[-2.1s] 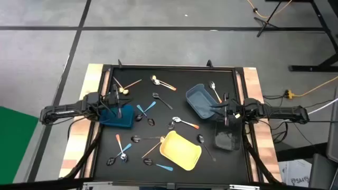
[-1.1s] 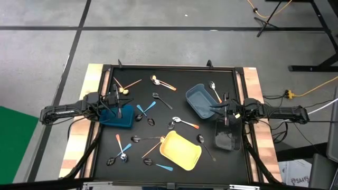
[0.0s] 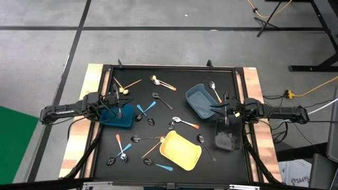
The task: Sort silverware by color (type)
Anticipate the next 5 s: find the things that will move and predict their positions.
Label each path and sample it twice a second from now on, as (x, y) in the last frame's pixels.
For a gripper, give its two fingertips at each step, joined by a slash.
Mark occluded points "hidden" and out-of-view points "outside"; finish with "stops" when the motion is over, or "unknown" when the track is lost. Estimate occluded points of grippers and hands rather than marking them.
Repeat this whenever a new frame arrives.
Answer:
right gripper: (210, 106)/(210, 110) (214, 97)/(213, 101) (221, 84)/(218, 93) (221, 79)/(218, 91) (219, 82)/(214, 91) (218, 86)/(211, 91) (217, 88)/(209, 92) (218, 90)/(209, 95) (218, 92)/(211, 95) (217, 92)/(215, 93) (217, 89)/(215, 91)

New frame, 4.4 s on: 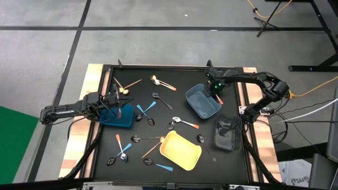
silver spoon with orange handle: (216, 92) (216, 90) (217, 88) (212, 88) (205, 93) (204, 100) (203, 103) (202, 104) stops
left gripper: (133, 98)/(133, 99) (133, 98)/(133, 99) (133, 98)/(133, 99) (133, 98)/(133, 99) (133, 98)/(133, 99) (133, 98)/(133, 99) (133, 98)/(133, 99) (133, 98)/(133, 99) (133, 97)/(133, 98) (132, 92)/(132, 94) (131, 86)/(132, 91)
right gripper: (217, 92)/(214, 93) (217, 90)/(215, 91) (218, 88)/(216, 89) (213, 88)/(211, 89) (206, 93)/(204, 94) (204, 100)/(203, 101) (204, 102)/(203, 104) stops

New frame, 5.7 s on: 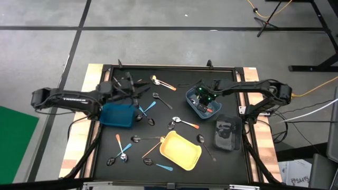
black spoon: (162, 101) (162, 101) (162, 101) (162, 101) (162, 101) (162, 100) (163, 100) (163, 98) (166, 103) (163, 118) (174, 143)
left gripper: (149, 82)/(151, 88) (165, 89)/(165, 94) (165, 92)/(165, 97) (163, 94)/(161, 100) (162, 97)/(160, 102) (161, 98)/(160, 101) (161, 99)/(160, 100) (161, 97)/(161, 99) (163, 102)/(163, 103) (163, 116)/(162, 118) (172, 141)/(171, 142)
right gripper: (205, 102)/(201, 106) (205, 99)/(201, 103) (201, 104)/(198, 109) (199, 110)/(197, 115) (199, 111)/(197, 116) (199, 111)/(197, 116) (199, 111)/(197, 116) (207, 106)/(205, 110) (211, 105)/(209, 109) (210, 105)/(209, 110) (209, 107)/(207, 112)

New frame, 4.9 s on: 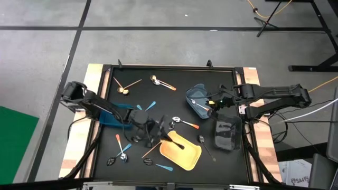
black spoon: (173, 141) (176, 144) (179, 145) (177, 151) stops
left gripper: (171, 139)/(170, 141) (176, 143)/(174, 144) (178, 144)/(177, 145) (180, 141)/(178, 145) (181, 127)/(178, 130) (167, 108)/(166, 112) (153, 96)/(153, 100) stops
right gripper: (209, 107)/(208, 111) (209, 107)/(207, 112) (209, 107)/(207, 112) (208, 107)/(206, 112) (200, 111)/(199, 116) (193, 117)/(191, 121) (187, 120)/(185, 125) stops

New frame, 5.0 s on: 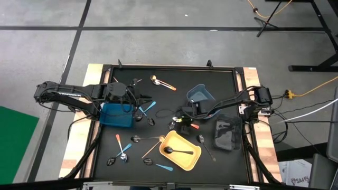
silver spoon with orange handle: (185, 122) (185, 122) (185, 122) (185, 122) (185, 118) (190, 113) (196, 108) (202, 102) (203, 103) stops
right gripper: (186, 119)/(184, 125) (185, 120)/(183, 125) (185, 120)/(183, 124) (184, 121)/(183, 122) (184, 117)/(184, 119) (189, 112)/(189, 114) (195, 107)/(195, 108) (202, 101)/(201, 102) (203, 102)/(202, 104) stops

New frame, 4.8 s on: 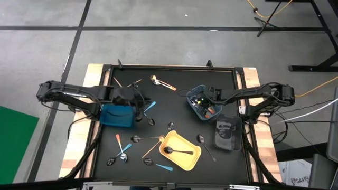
dark spoon with blue handle: (145, 111) (145, 111) (145, 111) (145, 111) (145, 111) (146, 111) (150, 110) (150, 105) (131, 108) (120, 112) (117, 114)
left gripper: (150, 99)/(150, 103) (146, 105)/(149, 109) (144, 110)/(147, 114) (143, 111)/(146, 114) (144, 112)/(145, 113) (145, 111)/(146, 113) (148, 110)/(150, 112) (148, 105)/(149, 106) (129, 108)/(130, 109) (118, 111)/(119, 113) (116, 112)/(118, 115)

